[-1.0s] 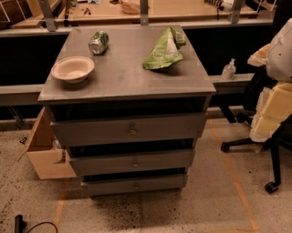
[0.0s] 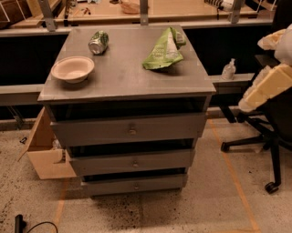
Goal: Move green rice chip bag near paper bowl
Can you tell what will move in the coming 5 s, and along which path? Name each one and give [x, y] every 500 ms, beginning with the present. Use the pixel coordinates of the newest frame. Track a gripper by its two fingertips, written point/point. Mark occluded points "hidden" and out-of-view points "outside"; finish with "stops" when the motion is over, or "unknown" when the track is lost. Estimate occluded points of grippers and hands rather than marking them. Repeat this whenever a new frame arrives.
green rice chip bag: [166, 51] [166, 51] [166, 51] [166, 51] [166, 51] [165, 51] [165, 51] [151, 49] [130, 44] [113, 51] [108, 57]
robot gripper: [243, 108]/[259, 44] [215, 71]/[245, 24] [182, 57]/[211, 26] [180, 58]/[207, 29] [169, 59]/[193, 35] [163, 62]/[183, 42] [156, 64]/[172, 49] [149, 59]/[153, 53] [134, 53]/[137, 47] [120, 58]/[122, 51] [116, 63]/[118, 56]

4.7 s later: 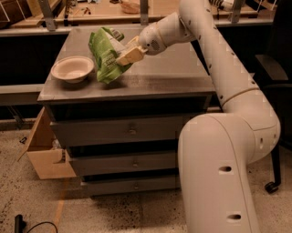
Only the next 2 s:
green rice chip bag: [109, 55] [107, 58] [109, 62] [112, 65] [112, 65]
robot gripper: [117, 61]/[119, 54] [115, 65]/[118, 57] [117, 67]/[120, 51] [129, 64]/[137, 39] [158, 48]/[179, 21]

